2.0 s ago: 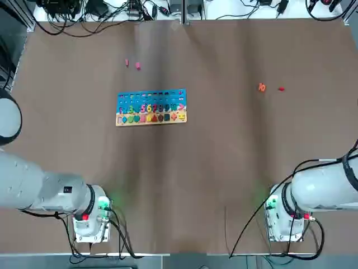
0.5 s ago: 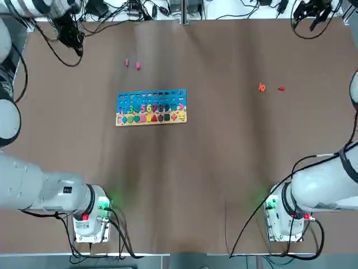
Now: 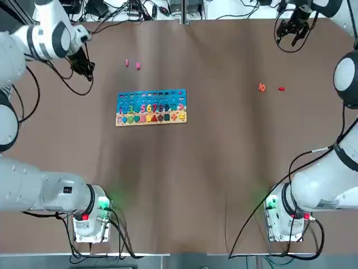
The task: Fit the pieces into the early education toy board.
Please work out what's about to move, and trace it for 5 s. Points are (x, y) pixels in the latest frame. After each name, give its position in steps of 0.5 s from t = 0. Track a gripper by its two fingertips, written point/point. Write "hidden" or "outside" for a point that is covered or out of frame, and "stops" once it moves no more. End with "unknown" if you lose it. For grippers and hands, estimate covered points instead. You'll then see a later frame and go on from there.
blue and wood puzzle board: (152, 108) (152, 108) (152, 108) (152, 108) (152, 108) (152, 108) (152, 108) (152, 108) (154, 107) (159, 107) (167, 106)
left gripper: (89, 81)/(92, 79) (100, 98)/(102, 96) (108, 104)/(111, 103) (110, 107)/(113, 105) (111, 108)/(114, 106) (112, 109)/(115, 107) (114, 110)/(117, 108) (116, 111)/(118, 109) (118, 111)/(121, 109) (123, 111)/(125, 109) (131, 110)/(133, 109)
right gripper: (277, 44)/(293, 45) (267, 57)/(281, 61) (261, 71)/(275, 76) (259, 77)/(271, 82) (258, 80)/(269, 85) (257, 82)/(268, 87) (257, 84)/(267, 89) stops

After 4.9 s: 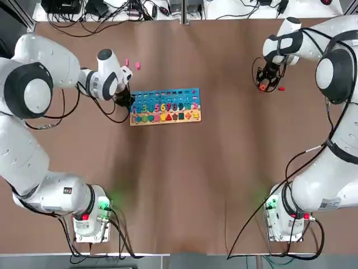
blue and wood puzzle board: (166, 106) (172, 106) (179, 105) (183, 105) (187, 104) (191, 103) (194, 103) (197, 102) (199, 102) (202, 102) (203, 101)
orange number 10 piece: (262, 87) (263, 87) (263, 87) (265, 83) (266, 79) (264, 74) (258, 68) (251, 68) (244, 75) (237, 82) (231, 88)
left gripper: (129, 110)/(132, 109) (136, 110)/(139, 108) (142, 110)/(145, 108) (147, 109)/(150, 108) (150, 109)/(153, 107) (154, 109)/(157, 107) (158, 108)/(161, 106) (160, 106)/(163, 104) (160, 103)/(163, 101) (160, 99)/(163, 97) (154, 89)/(158, 88)
right gripper: (258, 86)/(266, 90) (259, 86)/(266, 90) (259, 86)/(266, 90) (261, 82)/(268, 86) (262, 77)/(269, 80) (261, 72)/(268, 75) (254, 67)/(262, 69) (247, 66)/(255, 68) (241, 73)/(248, 75) (234, 79)/(241, 81) (229, 85)/(236, 87)

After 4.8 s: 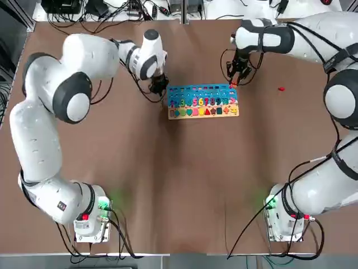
orange number 10 piece: (233, 86) (230, 91) (227, 95) (227, 98) (227, 99) stops
left gripper: (160, 97)/(163, 95) (145, 78)/(151, 77) (131, 59)/(139, 59) (123, 54)/(132, 54) (119, 53)/(129, 52) (119, 58)/(129, 57) (119, 60)/(128, 59) (120, 62)/(129, 60) (121, 62)/(129, 61) (122, 64)/(130, 62) (123, 65)/(130, 64)
right gripper: (230, 83)/(237, 85) (227, 88)/(234, 90) (223, 93)/(230, 95) (223, 96)/(230, 98) (224, 97)/(230, 99) (223, 98)/(230, 100) stops

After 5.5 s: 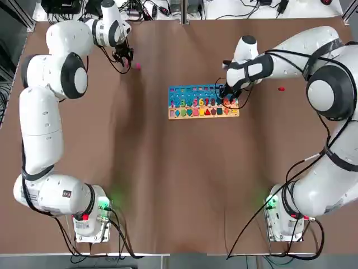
pink number 1 piece: (127, 63) (127, 63) (127, 63) (127, 63) (126, 61) (132, 61) (145, 69) (156, 82) (162, 90) (168, 96) (171, 98)
left gripper: (124, 66)/(130, 65) (124, 66)/(129, 65) (125, 66)/(129, 64) (125, 66)/(129, 64) (124, 64)/(128, 63) (131, 63)/(134, 62) (143, 71)/(146, 70) (154, 85)/(157, 84) (161, 92)/(164, 91) (167, 98)/(170, 98) (169, 101)/(173, 100)
right gripper: (222, 100)/(230, 102) (222, 99)/(231, 101) (224, 96)/(233, 98) (240, 76)/(252, 79) (269, 58)/(286, 62) (288, 57)/(305, 61) (286, 68)/(302, 72) (280, 79)/(295, 81) (279, 83)/(292, 85) (278, 87)/(290, 88) (278, 87)/(289, 89)

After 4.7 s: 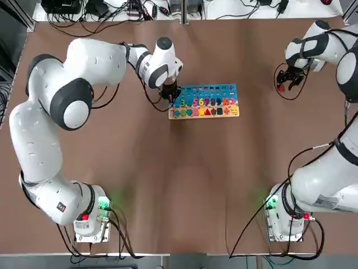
red minus sign piece: (281, 89) (281, 89) (281, 89) (281, 89) (281, 89) (282, 89) (282, 89) (282, 89) (282, 89) (281, 87) (279, 75)
right gripper: (277, 88)/(289, 90) (278, 87)/(289, 89) (278, 87)/(288, 89) (278, 88)/(288, 90) (278, 89)/(287, 90) (279, 89)/(286, 90) (279, 89)/(286, 90) (279, 89)/(286, 90) (279, 89)/(286, 90) (278, 87)/(285, 88) (276, 74)/(282, 75)

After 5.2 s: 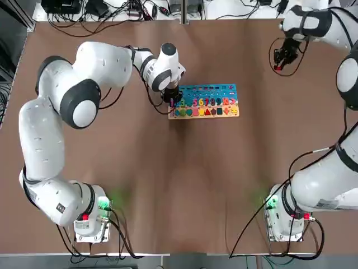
red minus sign piece: (278, 68) (258, 70) (246, 74) (236, 84) (235, 88) (234, 90) stops
left gripper: (169, 104)/(175, 104) (167, 98)/(173, 98) (158, 79)/(164, 79) (146, 58)/(153, 57) (136, 49)/(145, 48) (133, 56)/(142, 55) (133, 58)/(142, 57) (134, 64)/(142, 63) (135, 68)/(142, 67) stops
right gripper: (275, 68)/(281, 69) (255, 70)/(261, 71) (242, 73)/(249, 75) (233, 83)/(240, 84) (232, 86)/(238, 88) (231, 89)/(238, 91) stops

